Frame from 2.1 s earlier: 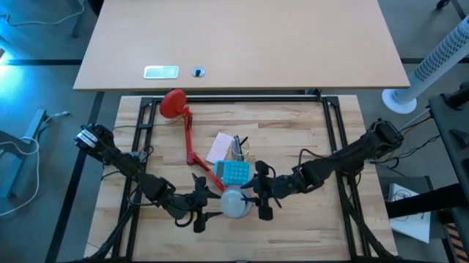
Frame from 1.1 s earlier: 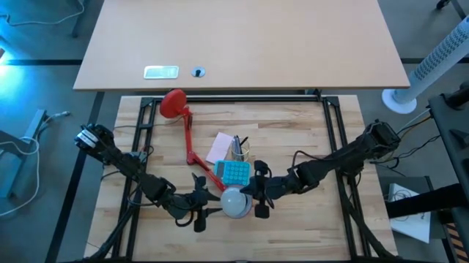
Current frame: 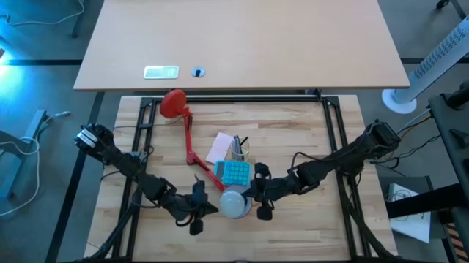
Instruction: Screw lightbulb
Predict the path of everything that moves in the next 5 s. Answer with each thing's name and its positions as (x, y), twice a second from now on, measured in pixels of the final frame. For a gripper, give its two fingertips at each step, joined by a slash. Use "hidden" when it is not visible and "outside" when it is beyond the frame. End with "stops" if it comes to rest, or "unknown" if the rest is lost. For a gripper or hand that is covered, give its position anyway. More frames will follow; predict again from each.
left gripper: (218, 209)/(218, 210) (221, 213)/(221, 215) (229, 222)/(229, 224) (228, 219)/(228, 221) (226, 219)/(226, 220) (224, 219)/(224, 220) (223, 217)/(223, 219) (222, 215)/(222, 217) (222, 213)/(222, 214) (221, 210)/(221, 211) (221, 207)/(221, 208)
right gripper: (240, 193)/(240, 194) (240, 186)/(240, 187) (237, 188)/(237, 190) (236, 187)/(236, 189) (233, 187)/(233, 189) (232, 189)/(232, 191) (232, 190)/(232, 192) (232, 191)/(232, 193) (233, 192)/(233, 193) stops

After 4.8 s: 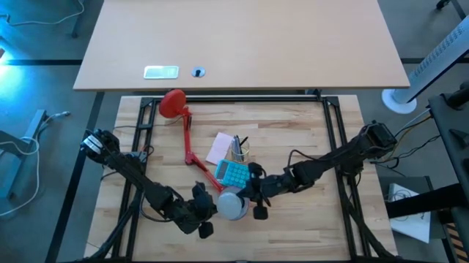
left gripper: (221, 208)/(221, 210) (221, 205)/(221, 206) (212, 198)/(212, 200) (203, 192)/(203, 193) (206, 204)/(206, 205) (215, 214)/(215, 215) (218, 214)/(218, 215) (218, 212)/(218, 213) (218, 210)/(218, 211) (217, 205)/(217, 207) (213, 199)/(213, 200)
right gripper: (235, 194)/(235, 195) (237, 195)/(237, 197) (237, 192)/(237, 194) (237, 189)/(237, 191) (229, 183)/(229, 184) (222, 179)/(222, 180) (222, 180)/(222, 181) (223, 182)/(223, 184) (225, 185)/(225, 186) (227, 187)/(227, 188) (228, 187)/(228, 189)

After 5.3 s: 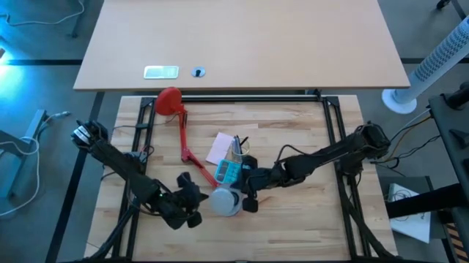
left gripper: (209, 195)/(209, 197) (204, 202)/(204, 203) (200, 207)/(200, 208) (198, 203)/(198, 204) (197, 199)/(197, 200) (196, 195)/(196, 197) (198, 192)/(198, 194) (197, 190)/(197, 192) (195, 187)/(195, 189) (192, 176)/(192, 178) (198, 153)/(198, 154)
right gripper: (229, 186)/(229, 187) (235, 194)/(235, 195) (240, 199)/(240, 200) (238, 192)/(238, 194) (237, 186)/(237, 187) (234, 182)/(234, 184) (232, 183)/(232, 184) (229, 169)/(229, 171) (225, 146)/(225, 147) (231, 122)/(231, 123) (252, 118)/(252, 120)

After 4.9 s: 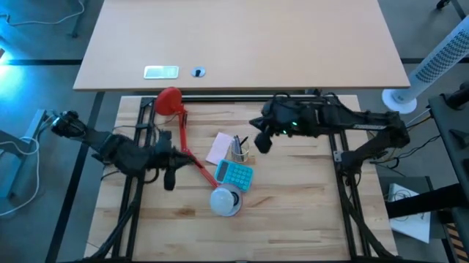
left gripper: (196, 159)/(196, 161) (197, 130)/(197, 132) (187, 101)/(187, 103) (188, 94)/(188, 96) (203, 131)/(203, 133) (210, 159)/(210, 161) (211, 172)/(211, 173) (223, 180)/(223, 181) (226, 207)/(226, 209) (229, 210)/(229, 212) (225, 221)/(225, 223)
right gripper: (248, 121)/(248, 122) (271, 102)/(271, 104) (289, 85)/(289, 87) (278, 91)/(278, 93) (245, 111)/(245, 113) (215, 136)/(215, 138) (227, 150)/(227, 152) (268, 189)/(268, 191) (262, 186)/(262, 188) (265, 175)/(265, 176) (249, 181)/(249, 182)

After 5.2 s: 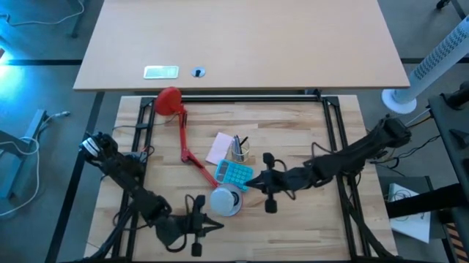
left gripper: (224, 225)/(224, 226) (213, 228)/(213, 230) (208, 226)/(208, 228) (202, 224)/(202, 225) (208, 219)/(208, 221) (216, 215)/(216, 216) (219, 212)/(219, 214) (216, 208)/(216, 209) (212, 198)/(212, 200) (209, 201)/(209, 202) (208, 215)/(208, 217)
right gripper: (243, 183)/(243, 184) (233, 182)/(233, 183) (224, 179)/(224, 181) (215, 177)/(215, 178) (217, 179)/(217, 181) (220, 181)/(220, 183) (222, 183)/(222, 185) (225, 186)/(225, 187) (228, 189)/(228, 190) (226, 189)/(226, 190) (222, 186)/(222, 187)

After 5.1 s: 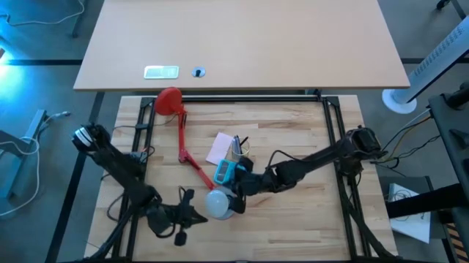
left gripper: (208, 219)/(208, 221) (212, 213)/(212, 215) (209, 207)/(209, 209) (211, 201)/(211, 202) (210, 210)/(210, 211) (209, 212)/(209, 213) (208, 203)/(208, 204) (208, 193)/(208, 195) (205, 196)/(205, 197) (204, 213)/(204, 214) (209, 220)/(209, 221)
right gripper: (221, 185)/(221, 186) (222, 188)/(222, 189) (225, 195)/(225, 197) (227, 201)/(227, 203) (224, 188)/(224, 190) (223, 182)/(223, 183) (223, 185)/(223, 187) (223, 189)/(223, 190) (224, 190)/(224, 191) (223, 187)/(223, 188) (223, 185)/(223, 186)

